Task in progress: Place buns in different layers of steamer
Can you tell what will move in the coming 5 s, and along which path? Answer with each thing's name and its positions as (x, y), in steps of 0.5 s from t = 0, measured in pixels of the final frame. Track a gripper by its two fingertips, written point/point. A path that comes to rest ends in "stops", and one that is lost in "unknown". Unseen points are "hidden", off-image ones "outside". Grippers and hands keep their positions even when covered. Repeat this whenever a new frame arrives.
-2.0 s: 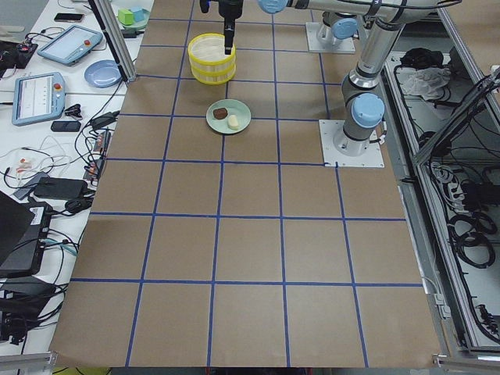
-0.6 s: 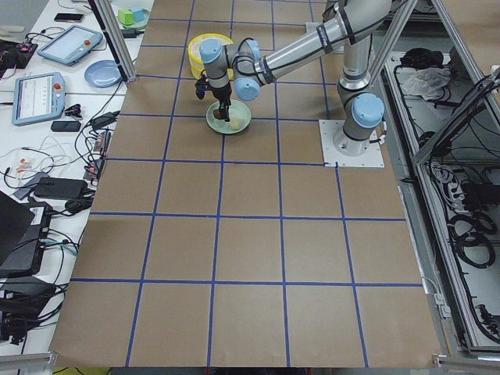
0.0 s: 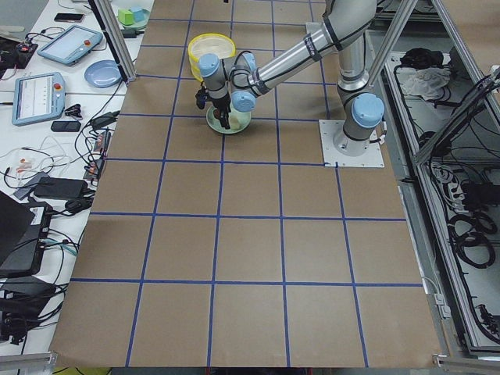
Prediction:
white bun: (233, 122) (233, 122) (233, 122) (229, 119) (225, 116) (222, 103) (221, 78) (220, 59) (218, 62) (216, 64) hidden
yellow steamer layer: (212, 53) (212, 53) (212, 53) (215, 42) (219, 31) (220, 25) hidden hidden hidden (227, 1) (226, 7)
robot's left gripper: (229, 129)/(230, 114) (232, 129)/(232, 114) (234, 129)/(235, 115) (233, 126)/(233, 121) (228, 126)/(228, 124) (218, 109)/(219, 107) (217, 80)/(217, 79) (221, 56)/(221, 55) (220, 53)/(220, 52) (219, 57)/(219, 52) (219, 61)/(218, 45)
robot's right gripper: (226, 5)/outside (215, 30)/(217, 20) (215, 41)/(216, 33) (216, 38)/(216, 36) (222, 24)/(222, 23) (225, 3)/(225, 2) outside stops

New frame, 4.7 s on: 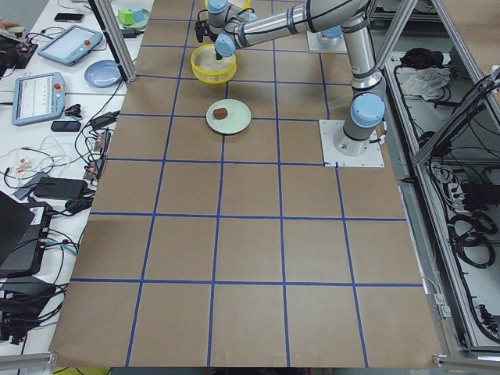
brown bun: (220, 113) (220, 113) (220, 113) (220, 113) (220, 113) (220, 113) (220, 113) (220, 113) (215, 99) (209, 78) (210, 61)
yellow steamer layer: (227, 1) (225, 11) (222, 21) (217, 37) (212, 50) stops
robot's left gripper: (219, 59)/(218, 50) (219, 61)/(218, 45) (212, 72)/(212, 55) (219, 109)/(220, 93) (227, 121)/(227, 105) (222, 119)/(221, 106) (220, 118)/(219, 105) (221, 119)/(220, 110) (215, 108)/(215, 106) (207, 75)/(207, 73) (209, 47)/(209, 46)
robot's right gripper: outside outside (226, 6)/(226, 5) (219, 27)/(220, 26) (217, 37)/(217, 36) (217, 38)/(217, 37) (217, 39)/(218, 36) (215, 32)/(218, 22) (227, 1)/outside outside outside

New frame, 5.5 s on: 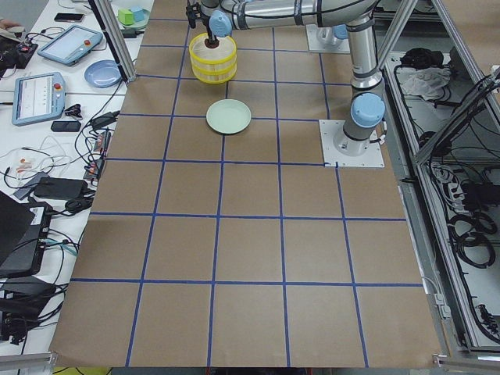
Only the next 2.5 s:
brown bun: (212, 43) (212, 55) stops
robot's left gripper: (211, 45)/(211, 44) (213, 52)/(211, 44) (214, 53)/(211, 37) (207, 61)/(208, 46) (218, 62)/(218, 45) (230, 61)/(229, 45)

